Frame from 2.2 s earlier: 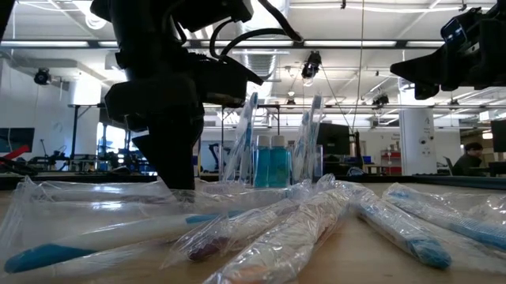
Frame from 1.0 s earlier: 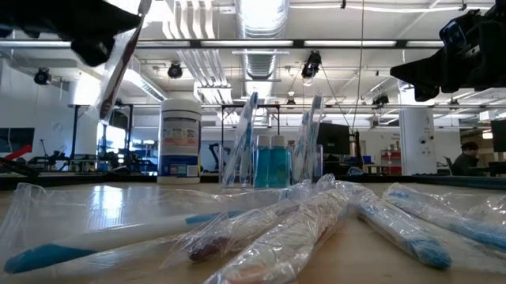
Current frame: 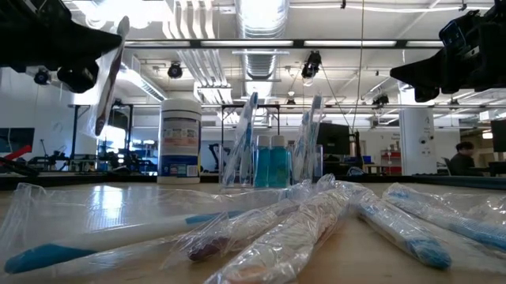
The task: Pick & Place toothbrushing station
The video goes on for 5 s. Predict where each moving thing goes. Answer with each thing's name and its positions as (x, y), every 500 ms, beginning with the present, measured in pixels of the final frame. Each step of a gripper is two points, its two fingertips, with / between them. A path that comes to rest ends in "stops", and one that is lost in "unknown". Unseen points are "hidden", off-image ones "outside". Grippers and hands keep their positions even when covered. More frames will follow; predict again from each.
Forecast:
wrapped purple toothbrush: (111, 77) (152, 57) (193, 38) (222, 42) (231, 82) (234, 114) (232, 136) (231, 139) (230, 142) stops
robot's left gripper: (120, 45)/(120, 45) outside outside (226, 2)/(226, 2) (236, 51)/(236, 51) (238, 83)/(238, 83) (236, 110)/(236, 110) (230, 122)/(230, 122) (224, 130)/(226, 129) (218, 100)/(225, 94) (210, 58)/(215, 50)

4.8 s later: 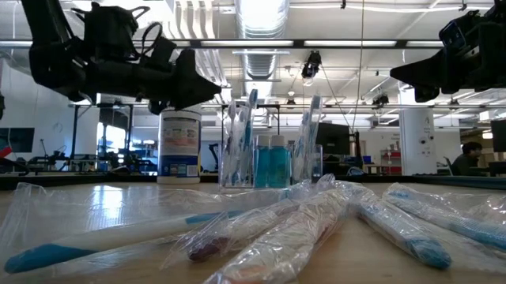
robot's left gripper: (213, 94)/(220, 88) (184, 26)/(185, 21) outside outside outside (125, 42)/(125, 42) (127, 63)/(127, 63) (126, 61)/(126, 60) (126, 69)/(125, 69) (123, 79)/(122, 79) (123, 79)/(122, 79)
robot's right gripper: (391, 73)/(391, 73) (391, 77)/(391, 77) (391, 76)/(391, 76) (391, 77)/(391, 77) (391, 76)/(391, 76) (391, 76)/(391, 76) (391, 75)/(391, 75) (395, 70)/(395, 70) (402, 22)/(402, 22) (369, 15)/(369, 15) (364, 6)/(364, 6)

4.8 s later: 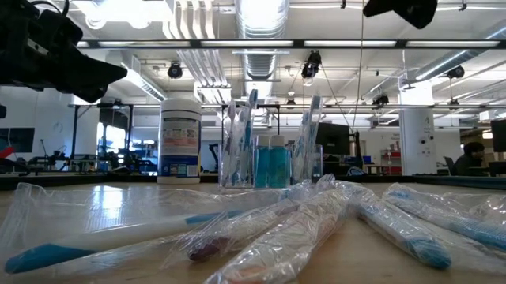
wrapped blue toothbrush: (451, 215) (451, 215) (451, 215) (451, 215) (451, 216) (457, 218) (457, 213) (434, 166) (400, 59) (364, 18) (371, 11)
robot's left gripper: (123, 78)/(122, 78) (121, 82)/(121, 82) (120, 83)/(119, 82) (120, 84)/(119, 84) (120, 87)/(119, 86) stops
robot's right gripper: (367, 15)/(367, 16) (343, 8)/(343, 8) (336, 55)/(346, 69) (420, 136)/(451, 154) (417, 182)/(450, 191) (430, 218)/(459, 220) (451, 225)/(457, 223) (447, 198)/(448, 198) (350, 24)/(350, 24) outside outside

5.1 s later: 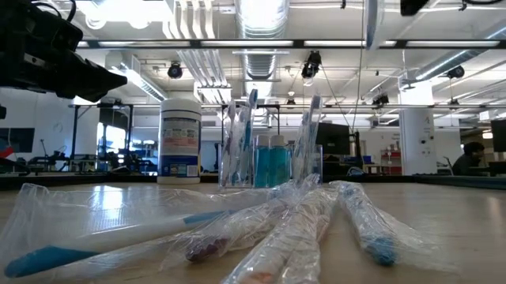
wrapped blue toothbrush: (374, 11) (402, 41) (408, 59) (398, 47) (360, 43) (322, 39) (308, 74) (308, 115) (304, 135) (303, 140) (305, 139)
robot's left gripper: (122, 88)/(121, 88) (122, 87)/(122, 87) (122, 87)/(122, 87) (123, 86)/(122, 85) (130, 82)/(129, 81) (133, 81)/(133, 80) (133, 81)/(133, 80) (133, 86)/(133, 86) stops
robot's right gripper: outside (405, 1)/(404, 2) (411, 28)/(411, 28) (409, 15)/(409, 15) outside outside (314, 58)/(314, 58) (309, 94)/(309, 94) (305, 115)/(305, 116) (305, 123)/(305, 123) (306, 114)/(307, 116)

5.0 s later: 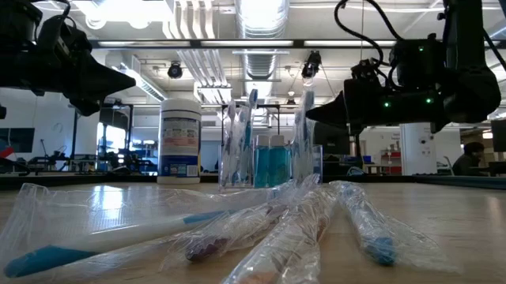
wrapped blue toothbrush: (305, 139) (311, 138) (312, 138) (308, 139) (313, 138) (320, 140) (317, 142) (314, 144) stops
robot's left gripper: (132, 89)/(132, 89) (131, 98)/(130, 97) (142, 100)/(142, 99) (143, 97)/(143, 96) (142, 100)/(142, 99) (143, 112)/(143, 111) (143, 115)/(143, 114) (145, 109)/(145, 109) (145, 111)/(145, 110) (145, 121)/(145, 121) (184, 151)/(184, 151)
robot's right gripper: (306, 114)/(307, 116) (332, 102)/(332, 104) (326, 100)/(326, 100) (310, 110)/(310, 110) (330, 107)/(330, 107) (349, 118)/(349, 118) (351, 112)/(351, 112) (318, 116)/(318, 116) (298, 110)/(298, 110) (335, 115)/(335, 115) (333, 150)/(333, 150)

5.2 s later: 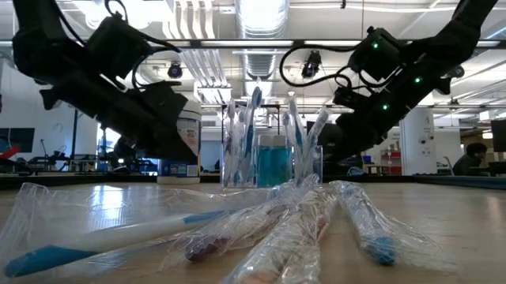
robot's left gripper: (196, 157)/(196, 157) (206, 158)/(206, 158) (214, 154)/(214, 154) (204, 154)/(204, 154) (174, 112)/(174, 112) (147, 33)/(146, 33) (111, 9)/(111, 8) (108, 38)/(108, 38) (116, 29)/(116, 29) outside (222, 27)/(224, 23)
robot's right gripper: (331, 160)/(331, 160) (320, 169)/(320, 169) (317, 167)/(317, 167) (317, 165)/(317, 165) (337, 106)/(337, 106) (386, 33)/(386, 33) (402, 34)/(402, 34) (397, 55)/(396, 56) (396, 58)/(396, 58) (396, 60)/(396, 60) (397, 68)/(396, 68)

